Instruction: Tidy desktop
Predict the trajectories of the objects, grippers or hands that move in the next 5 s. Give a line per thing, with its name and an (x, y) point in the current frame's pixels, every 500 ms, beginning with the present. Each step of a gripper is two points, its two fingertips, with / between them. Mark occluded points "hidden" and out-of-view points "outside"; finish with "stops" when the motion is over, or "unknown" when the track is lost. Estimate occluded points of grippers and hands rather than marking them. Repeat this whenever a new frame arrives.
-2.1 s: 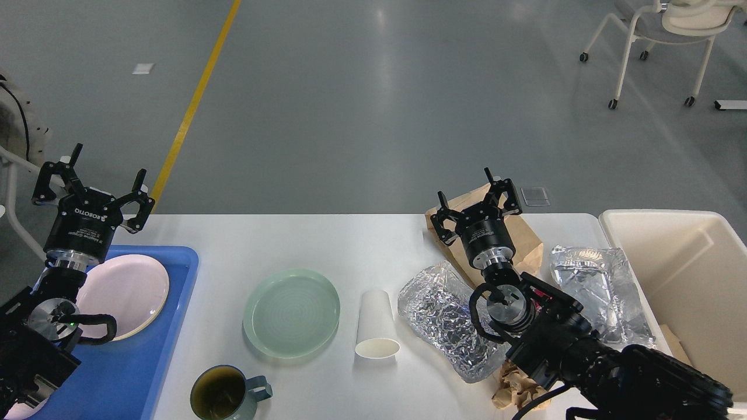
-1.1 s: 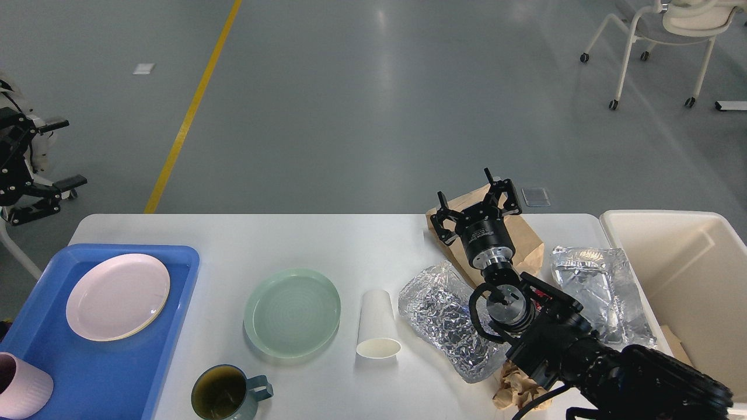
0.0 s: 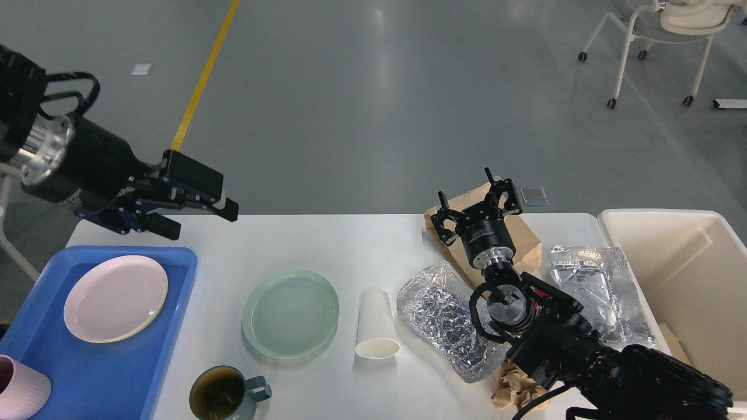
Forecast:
teal mug: (226, 393) (226, 393) (226, 393) (226, 393) (228, 395) (226, 396) (159, 364) (44, 345) (58, 363) (85, 392) (86, 393)
robot's left gripper: (239, 219)/(185, 234) (225, 352)/(175, 353) (207, 400)/(162, 393) (202, 397)/(161, 389) (220, 403)/(202, 399) (213, 396)/(213, 396) (149, 349)/(149, 349) (10, 335)/(10, 335) (31, 359)/(31, 359) (71, 389)/(46, 392) (50, 347)/outside

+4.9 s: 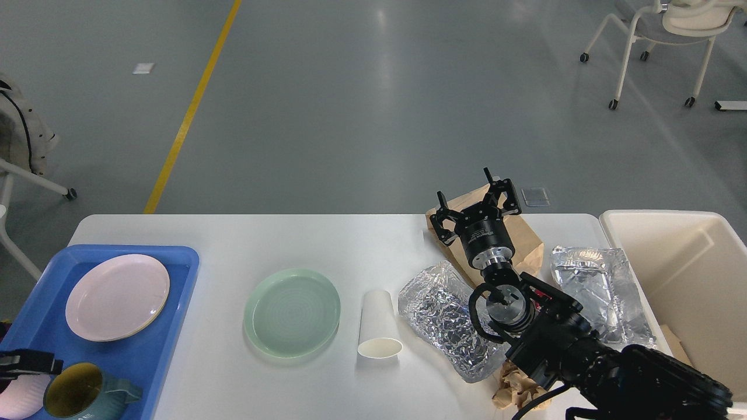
light green plate: (292, 314) (292, 314) (292, 314) (292, 314) (292, 314) (292, 314) (292, 314) (292, 314) (278, 294) (225, 205) (83, 173)
robot's left gripper: (67, 372)/(19, 378) (30, 159)/outside (155, 176)/(107, 173) (241, 279)/(202, 272) (252, 299)/(216, 292) (258, 304)/(230, 300) (257, 305)/(235, 302) (250, 308)/(248, 308) (244, 293)/(243, 293) (187, 201)/(185, 201) (18, 140)/(15, 140)

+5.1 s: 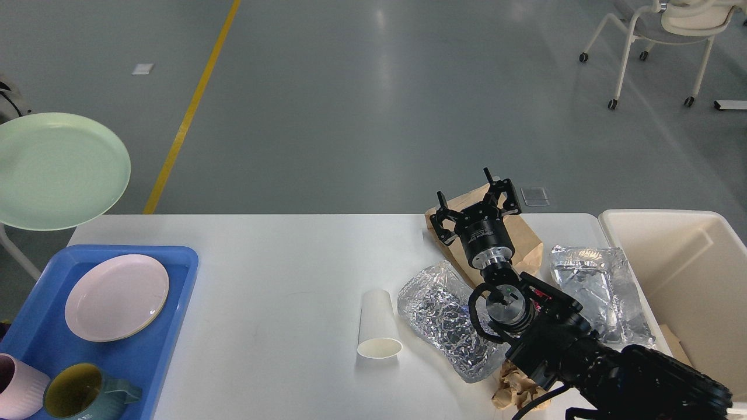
light green plate: (54, 170) (24, 259) (81, 281) (117, 296) stops
robot's left gripper: outside outside (20, 265)/(13, 265) (59, 278)/(33, 276) (59, 164)/(12, 167) outside/(94, 43) (142, 69)/(187, 112) (167, 104)/(217, 136) (178, 126)/(225, 155) (172, 124)/(221, 152) (171, 121)/(220, 148)

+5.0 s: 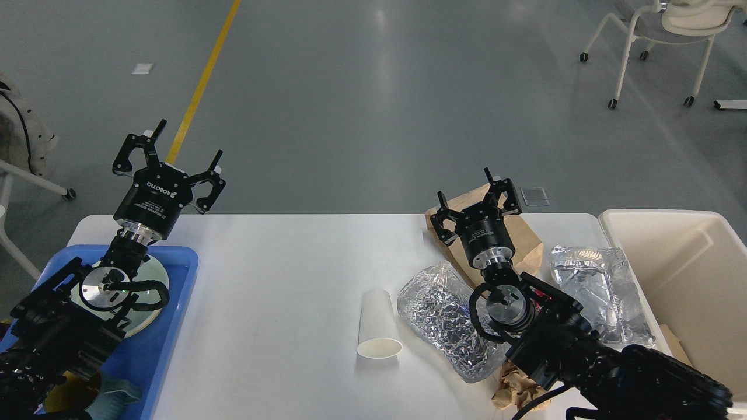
robot's left gripper: (171, 121)/(220, 148) (167, 145)/(215, 171) (144, 174)/(196, 193) stops
robot's right gripper: (483, 167)/(441, 190) (483, 167)/(441, 189) (483, 167)/(441, 190) (483, 167)/(441, 190) (483, 167)/(441, 190) (483, 167)/(442, 190) (531, 59)/(477, 83) outside (650, 13)/(584, 39) (588, 37)/(540, 76) (451, 108)/(491, 129)

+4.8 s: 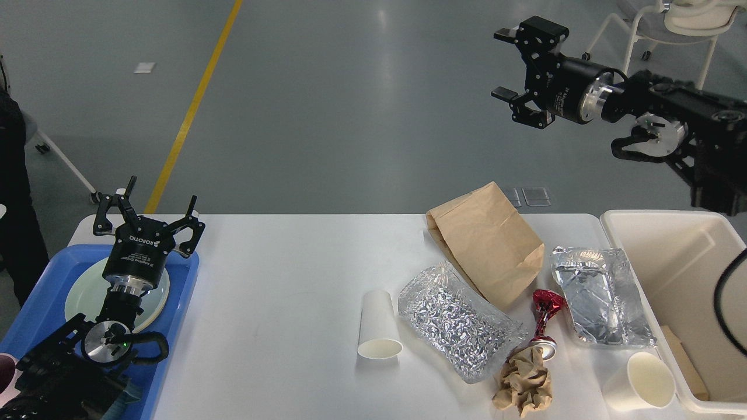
flat brown paper bag: (486, 243) (486, 243) (486, 243) (486, 243) (484, 242) (482, 241) (480, 240) (479, 195) (529, 113) (701, 160) (735, 250)
robot's right gripper: (479, 46)/(489, 95) (505, 237)/(565, 231) (543, 249)/(607, 244) (501, 243)/(550, 234) (496, 224)/(538, 215) (511, 241)/(535, 237) (517, 241)/(517, 241) (509, 187)/(509, 187) (569, 76)/(569, 76) outside outside

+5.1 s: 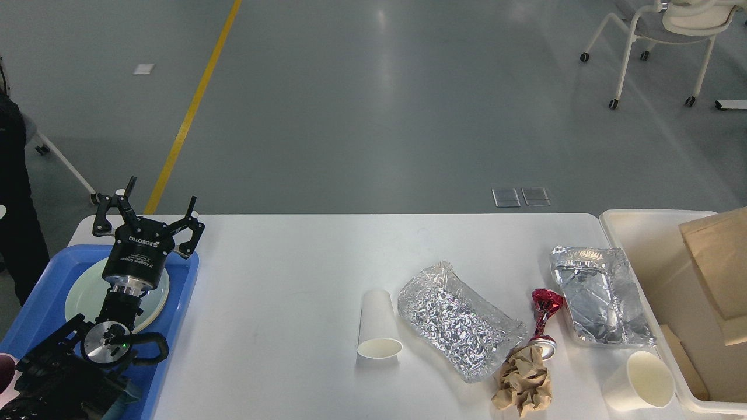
flat brown paper bag: (732, 272) (678, 349) stops
crinkled aluminum foil: (458, 321) (458, 321) (458, 321) (458, 321) (458, 321) (458, 321) (458, 321) (449, 303) (522, 250) (634, 243) (742, 236)
robot's right gripper: outside outside (630, 177)/(693, 182) (430, 184)/(486, 176) (456, 260)/(493, 239) (454, 295)/(489, 274) (477, 305)/(477, 305) (475, 296)/(475, 296) (532, 172)/(532, 172) (737, 116)/(737, 116) outside

